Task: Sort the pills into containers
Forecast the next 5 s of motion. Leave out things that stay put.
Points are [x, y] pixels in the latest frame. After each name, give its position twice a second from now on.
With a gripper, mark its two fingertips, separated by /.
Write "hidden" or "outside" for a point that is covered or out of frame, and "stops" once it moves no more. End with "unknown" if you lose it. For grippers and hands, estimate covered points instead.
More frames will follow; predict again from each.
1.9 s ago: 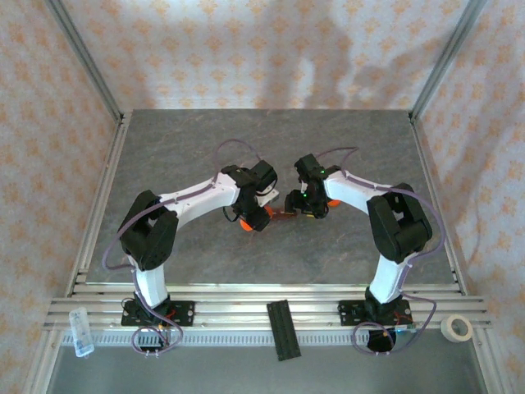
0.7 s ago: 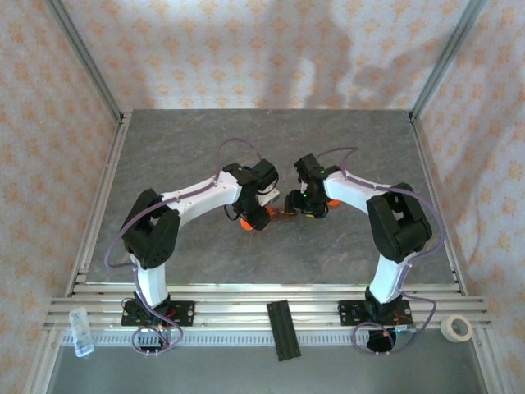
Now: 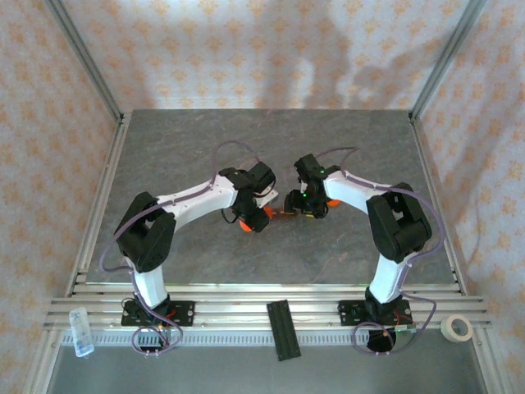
orange pill bottle: [256, 218] [258, 215] [260, 212] [258, 209] [256, 209] [257, 206] stops
robot's left gripper: [249, 217]/[259, 226] [250, 216]/[260, 224] [252, 212]/[263, 219] [251, 206]/[262, 214] [249, 209]/[260, 217] [249, 206]/[260, 214] [250, 206]/[260, 215] [251, 207]/[261, 215] [251, 210]/[262, 218] stops

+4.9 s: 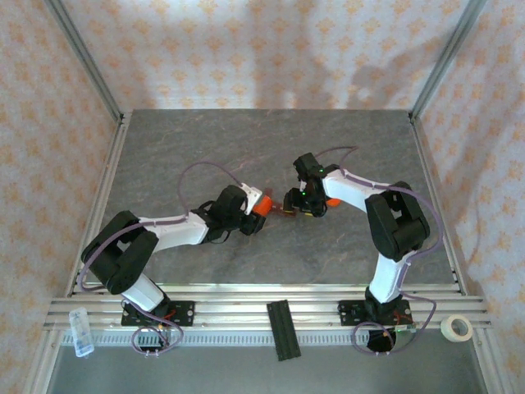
orange pill bottle: [259, 209] [263, 196] [266, 181] [266, 166] [266, 156] [266, 157] [265, 162] [266, 163] [266, 164] [268, 162] [277, 164]
orange bottle cap: [333, 198] [333, 198] [333, 198] [333, 198] [333, 198] [333, 198] [333, 198] [329, 185] [324, 168] [318, 147] [308, 144]
robot's left gripper: [252, 211]/[262, 218] [255, 202]/[266, 209] [261, 181]/[272, 189] [261, 164]/[273, 173] [261, 152]/[273, 162] [262, 156]/[274, 166] [262, 161]/[273, 171] [261, 165]/[272, 176] [263, 169]/[274, 179] [265, 159]/[275, 169] [276, 160]/[284, 171]
robot's right gripper: [289, 210]/[306, 213] [291, 208]/[308, 211] [307, 192]/[326, 195] [326, 181]/[345, 188] [334, 181]/[352, 189] [328, 187]/[347, 194] [323, 195]/[341, 201] [330, 197]/[339, 200] [324, 177]/[334, 180] [314, 145]/[324, 149] [303, 141]/[313, 144]

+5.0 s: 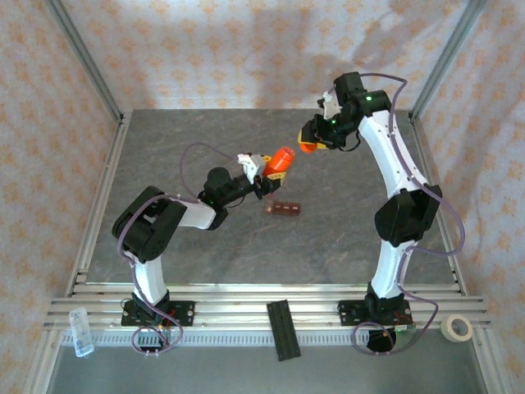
orange pill bottle: [277, 164] [280, 166] [281, 167] [280, 171] [280, 174] [280, 177] [279, 176] stops
orange bottle cap: [308, 144] [302, 149] [298, 154] [295, 160] [293, 164] [293, 167] [291, 166] [289, 165] [287, 165] stops
robot's left gripper: [276, 161]/[284, 171] [280, 163]/[286, 174] [280, 164]/[287, 176] [280, 166]/[286, 178] [282, 171]/[286, 183] [281, 175]/[284, 186] [280, 175]/[284, 186] stops
robot's right gripper: [303, 142]/[312, 145] [296, 147]/[305, 149] [294, 151]/[302, 153] [290, 158]/[298, 160] [289, 163]/[297, 165] [288, 167]/[295, 168] [287, 167]/[294, 169] [283, 164]/[290, 168] stops

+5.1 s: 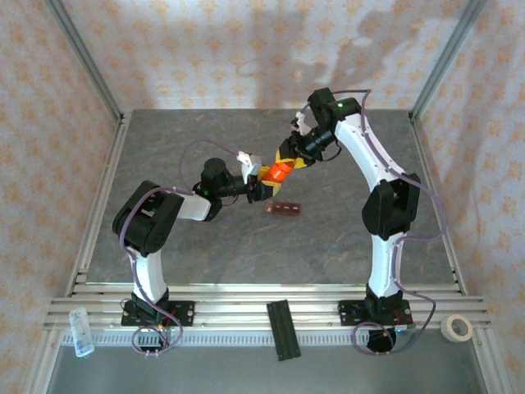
robot's right gripper: [279, 163]/[288, 166] [279, 163]/[288, 166] [268, 160]/[284, 166] [282, 133]/[299, 144] [308, 132]/[325, 143] [297, 150]/[313, 154] [286, 157]/[301, 159] [284, 159]/[296, 161] [285, 159]/[293, 161] [281, 167]/[289, 170] [280, 167]/[288, 172]

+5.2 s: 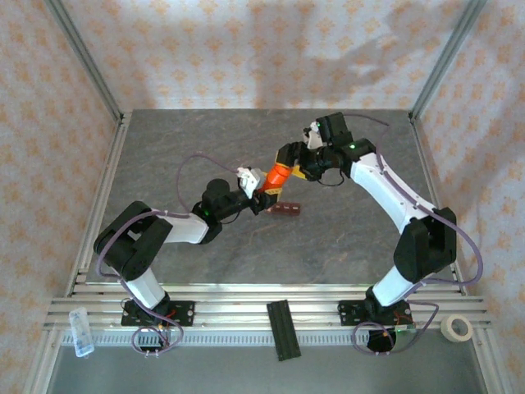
robot's right gripper: [277, 162]/[292, 171] [285, 156]/[303, 158] [281, 161]/[296, 160] [281, 165]/[290, 164] [276, 165]/[291, 170] [282, 149]/[300, 149] [279, 161]/[292, 159] [279, 163]/[291, 162] [280, 164]/[288, 163] stops

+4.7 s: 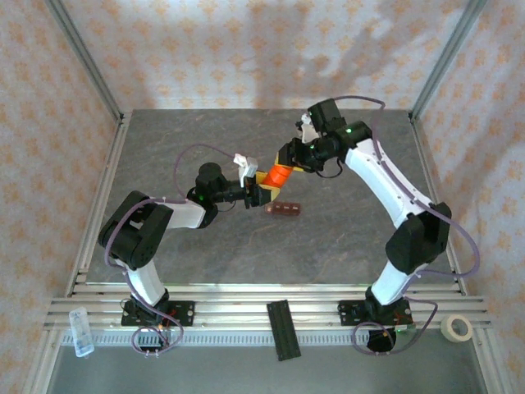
robot's right gripper: [279, 164]/[289, 167] [277, 156]/[294, 165] [286, 147]/[303, 146] [284, 161]/[298, 158] [281, 164]/[293, 162] [282, 164]/[290, 162] [276, 174]/[284, 175] [272, 169]/[286, 173] [293, 137]/[311, 145] [301, 138]/[319, 142] [301, 139]/[319, 142]

